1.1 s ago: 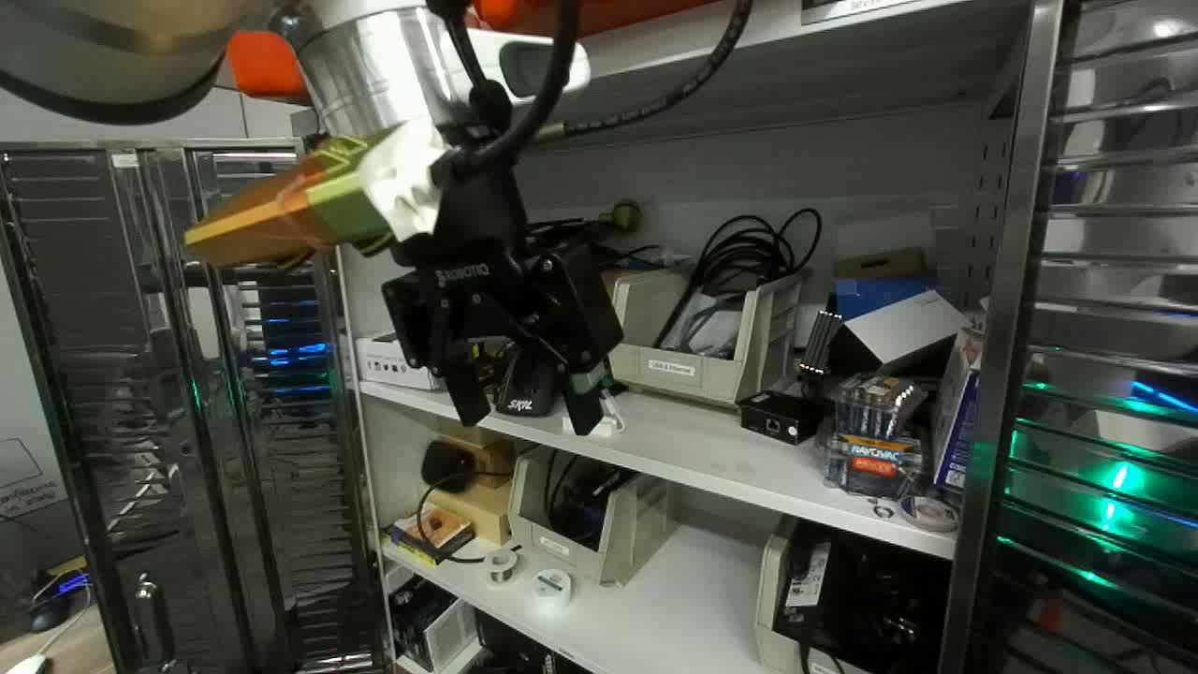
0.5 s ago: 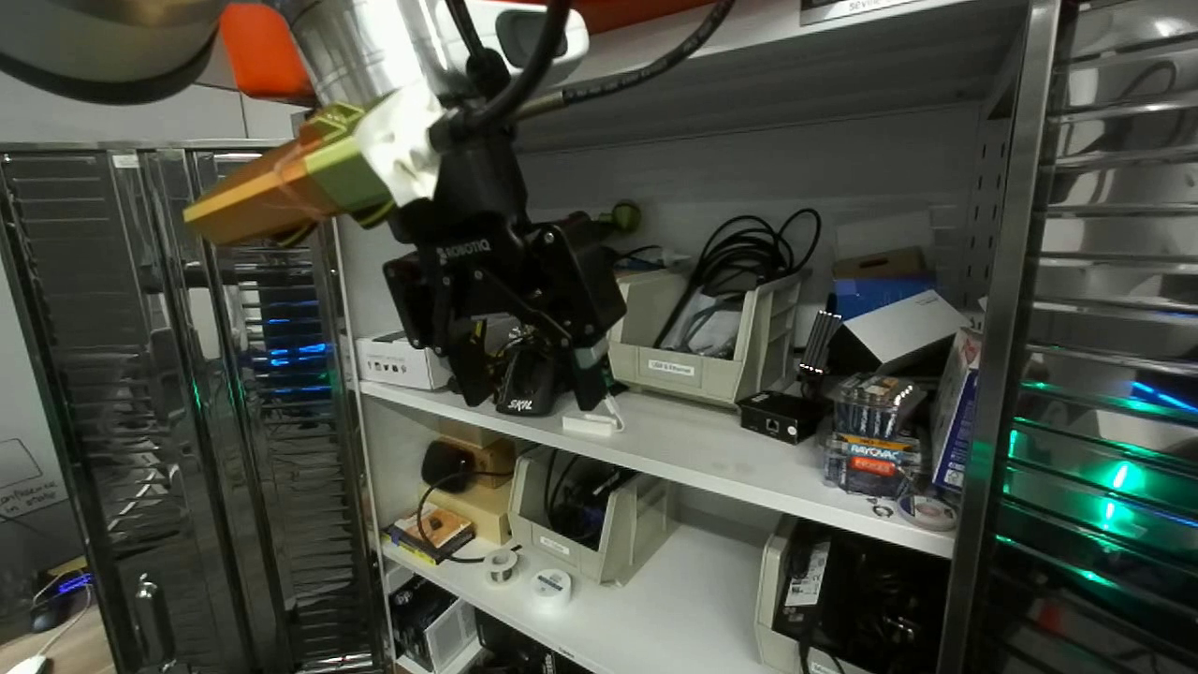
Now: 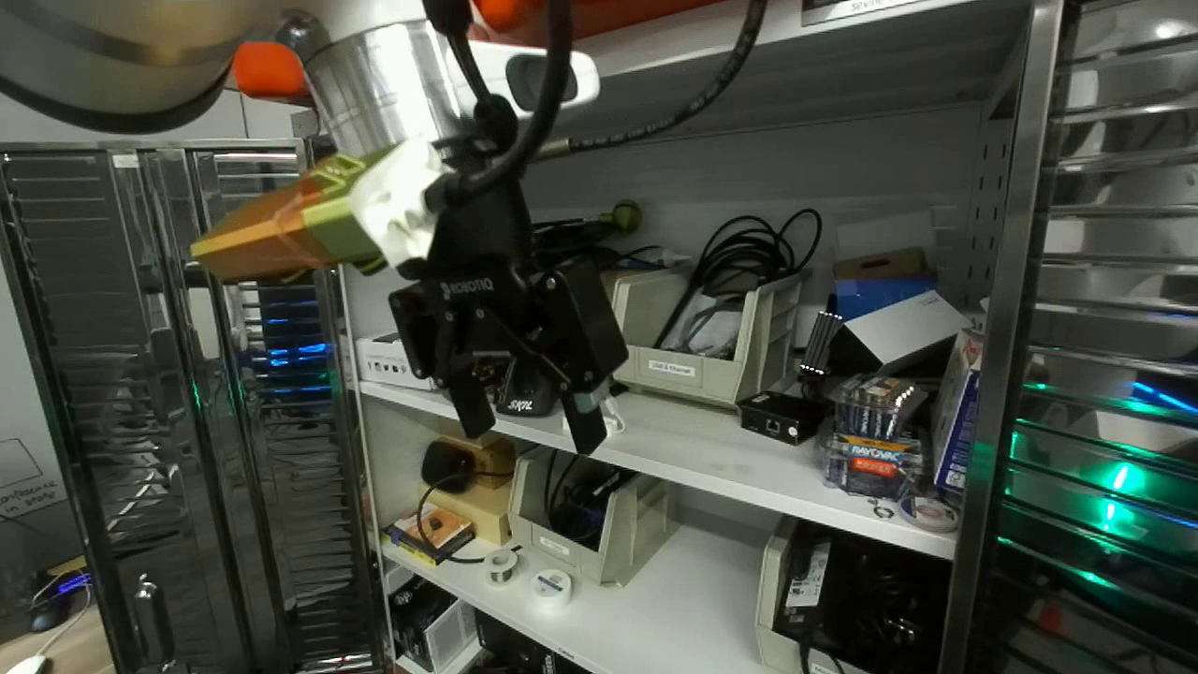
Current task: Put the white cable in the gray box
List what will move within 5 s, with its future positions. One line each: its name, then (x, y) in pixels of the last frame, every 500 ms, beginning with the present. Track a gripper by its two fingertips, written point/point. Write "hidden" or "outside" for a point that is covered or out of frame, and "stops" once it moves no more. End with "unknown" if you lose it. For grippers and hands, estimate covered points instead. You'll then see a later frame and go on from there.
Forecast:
white cable with adapter: (595, 417) (595, 417) (595, 417) (595, 417) (595, 417) (595, 417) (595, 417) (592, 420) (588, 423) (602, 432) (636, 397)
gripper: (592, 445)/(488, 434) (542, 511)/(475, 467) (524, 475)/(501, 427) (577, 435)/(561, 393) (592, 409)/(578, 375) (605, 416)/(591, 385) (611, 429)/(598, 398) (606, 436)/(595, 409) (606, 432)/(601, 422) (618, 444)/(613, 433) (655, 409)/(653, 393)

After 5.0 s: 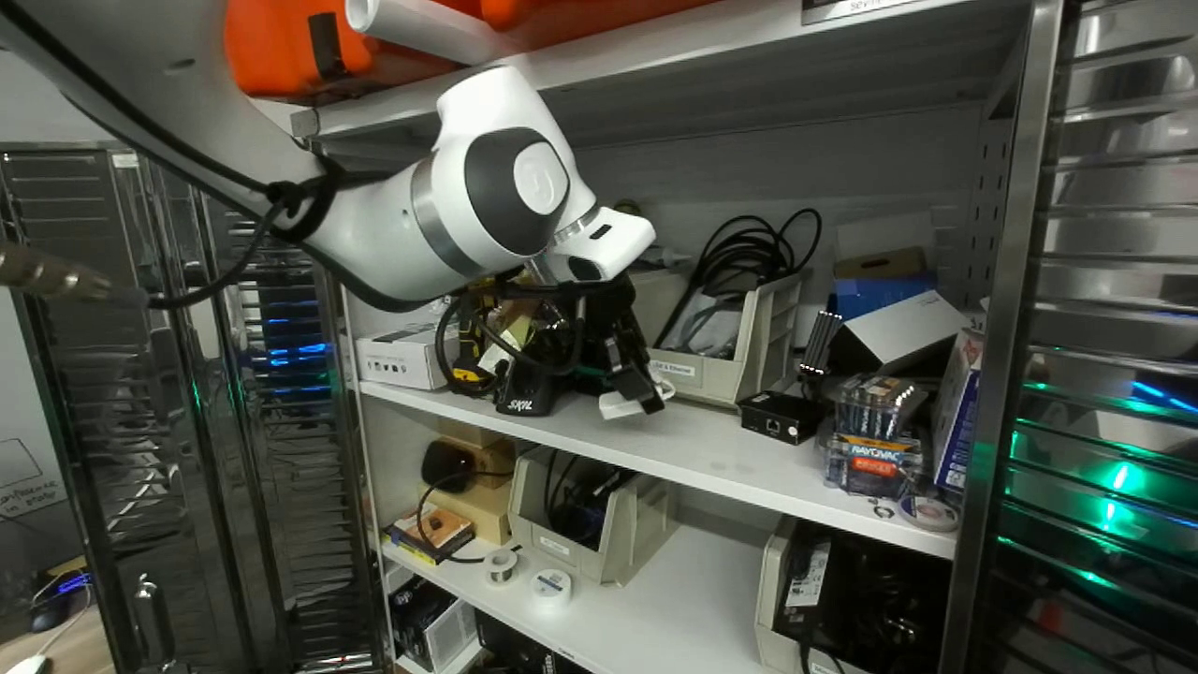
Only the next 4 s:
white cable with adapter: (636, 397) (662, 334) (708, 285) (700, 319) (674, 339) stops
gripper: (655, 409)/(653, 393) (676, 345)/(676, 327) (721, 294)/(718, 276) (718, 286)/(712, 267) (722, 292)/(705, 248) (701, 313)/(679, 264) (671, 396)/(643, 345) (591, 546)/(565, 477) (491, 654)/(472, 583)

